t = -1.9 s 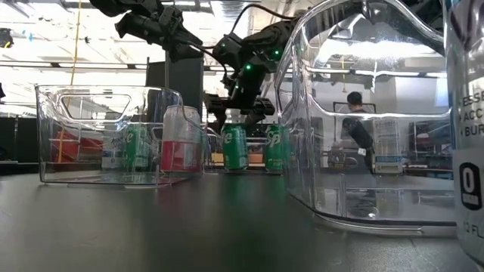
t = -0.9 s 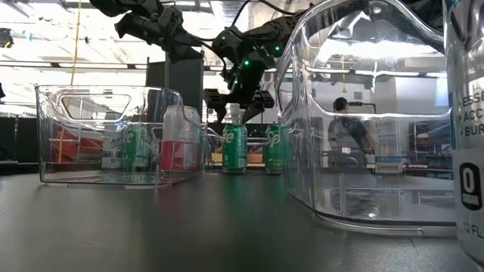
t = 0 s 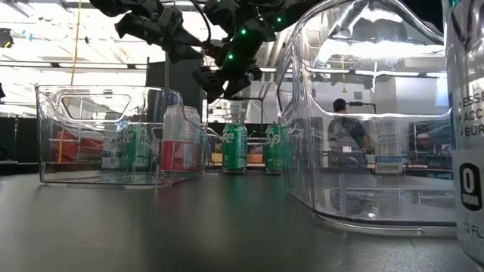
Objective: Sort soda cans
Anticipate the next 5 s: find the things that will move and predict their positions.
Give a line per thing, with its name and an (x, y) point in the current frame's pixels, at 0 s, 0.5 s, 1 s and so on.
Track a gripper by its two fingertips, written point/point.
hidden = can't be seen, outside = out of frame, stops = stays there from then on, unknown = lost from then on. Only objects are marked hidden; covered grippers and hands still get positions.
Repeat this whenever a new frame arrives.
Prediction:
left gripper: (204, 57)/(203, 45) (197, 64)/(202, 54) (194, 68)/(202, 60) (190, 81)/(196, 74) (189, 86)/(196, 82) (194, 82)/(201, 78) (197, 81)/(203, 77) (198, 79)/(203, 75) stops
right gripper: (209, 104)/(226, 98) (231, 91)/(239, 90) (284, 74)/(289, 75) (322, 63)/(328, 63) (342, 73)/(351, 72) (362, 88)/(377, 88) (363, 107)/(396, 107) (366, 120)/(398, 113) (368, 129)/(400, 120) stops

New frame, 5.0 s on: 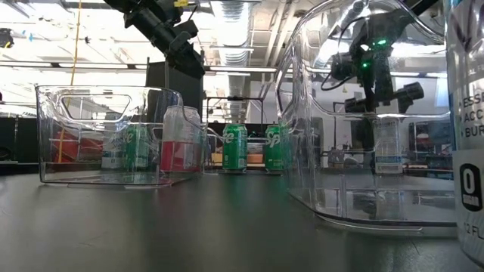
white and blue Celsius can: (388, 145) (388, 145) (388, 145) (388, 145) (388, 145) (386, 144) (386, 144) (386, 144) (382, 142) (371, 114) (361, 89)
right gripper: (368, 131)/(400, 123) (368, 132)/(400, 124) (369, 134)/(401, 125) (370, 135)/(400, 127) (370, 135)/(399, 127) (370, 134)/(396, 127) (371, 134)/(396, 127) (370, 131)/(396, 124) (366, 121)/(396, 114) (359, 88)/(387, 87) (355, 60)/(380, 63)

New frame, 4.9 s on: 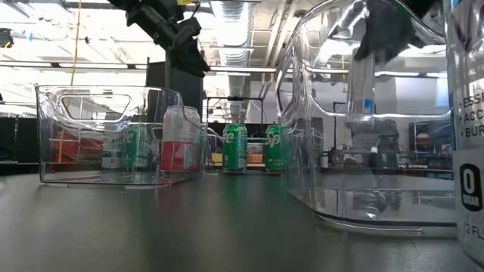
white and blue Celsius can: (361, 89) hidden hidden (460, 31) (464, 100) hidden hidden hidden hidden hidden hidden
left gripper: (204, 77)/(210, 70) (206, 76)/(212, 69) (209, 75)/(215, 66) (215, 71)/(221, 59) (218, 68)/(224, 57) (221, 66)/(226, 55) (222, 66)/(227, 54) (223, 64)/(228, 52) (226, 62)/(231, 49) (228, 59)/(233, 45) (232, 54)/(236, 38)

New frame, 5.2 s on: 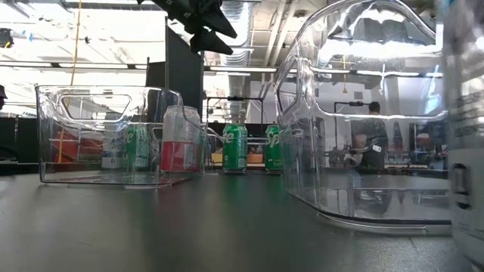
white and blue Celsius can: (466, 127) (460, 127) (454, 126) (430, 128) hidden (422, 11) (411, 53) (364, 88) (355, 93) (383, 94) (386, 101)
left gripper: (232, 54)/(237, 37) (232, 54)/(237, 39) (232, 54)/(237, 39) (232, 54)/(237, 39) (232, 54)/(237, 39) (233, 53)/(237, 39) (234, 52)/(237, 37) (235, 50)/(238, 35) (235, 49)/(239, 34) (235, 48)/(239, 33) (254, 34)/(255, 14)
right gripper: outside outside outside outside outside outside (401, 24)/(416, 15) (371, 20)/(389, 15) (362, 28)/(383, 25) (380, 47)/(405, 41) (380, 54)/(406, 50)

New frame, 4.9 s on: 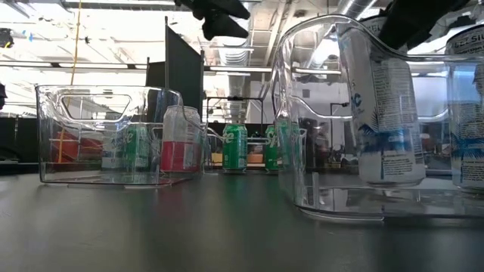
white and blue Celsius can: (384, 100) (393, 104) (396, 107) (394, 109) stops
left gripper: (248, 36)/(250, 17) (276, 29)/(276, 5) (278, 27)/(277, 4) (278, 28)/(280, 14) (279, 29)/(283, 23) (281, 26)/(284, 21) (275, 23)/(278, 18) (275, 15)/(278, 10) (270, 11)/(274, 7) (248, 28)/(253, 23) (226, 45)/(233, 40)
right gripper: (380, 51)/(405, 48) (380, 64)/(412, 54) (380, 68)/(412, 57) (378, 66)/(403, 55) (376, 63)/(393, 53) (362, 43)/(376, 38) outside outside outside outside outside

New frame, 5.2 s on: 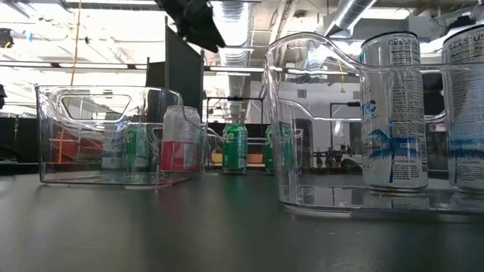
left gripper: (217, 52)/(225, 46) (201, 70)/(211, 65) (199, 76)/(207, 70) (211, 65)/(217, 57) (220, 51)/(225, 40) (229, 30)/(234, 20) (233, 11)/(237, 7) stops

